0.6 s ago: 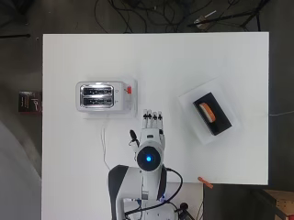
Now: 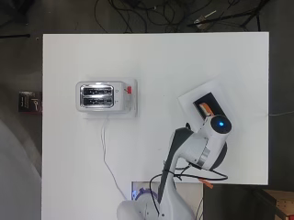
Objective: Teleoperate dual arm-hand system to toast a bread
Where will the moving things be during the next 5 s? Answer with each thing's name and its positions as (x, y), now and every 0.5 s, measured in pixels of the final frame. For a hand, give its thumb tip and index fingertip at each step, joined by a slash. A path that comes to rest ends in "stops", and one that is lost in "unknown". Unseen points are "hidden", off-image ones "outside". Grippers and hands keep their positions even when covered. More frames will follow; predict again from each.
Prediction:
slice of bread: (207, 112) (203, 109) (199, 105) (197, 103) hidden hidden hidden (99, 93) stops
five-fingered robot hand: (188, 123)/(208, 117) (190, 118)/(206, 110) (193, 112)/(203, 103) (178, 107)/(186, 95) (139, 101)/(144, 87) (99, 95)/(103, 78) (100, 96)/(106, 80) (102, 97)/(108, 82) (103, 92)/(112, 75) (116, 90)/(127, 70) (130, 88)/(143, 70)

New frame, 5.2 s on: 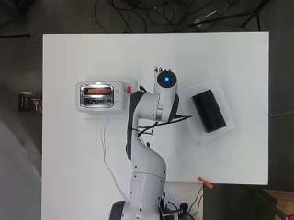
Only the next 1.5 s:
five-fingered robot hand: (141, 87)/(156, 67) (130, 88)/(145, 68) (131, 89)/(146, 72) (131, 90)/(148, 76)

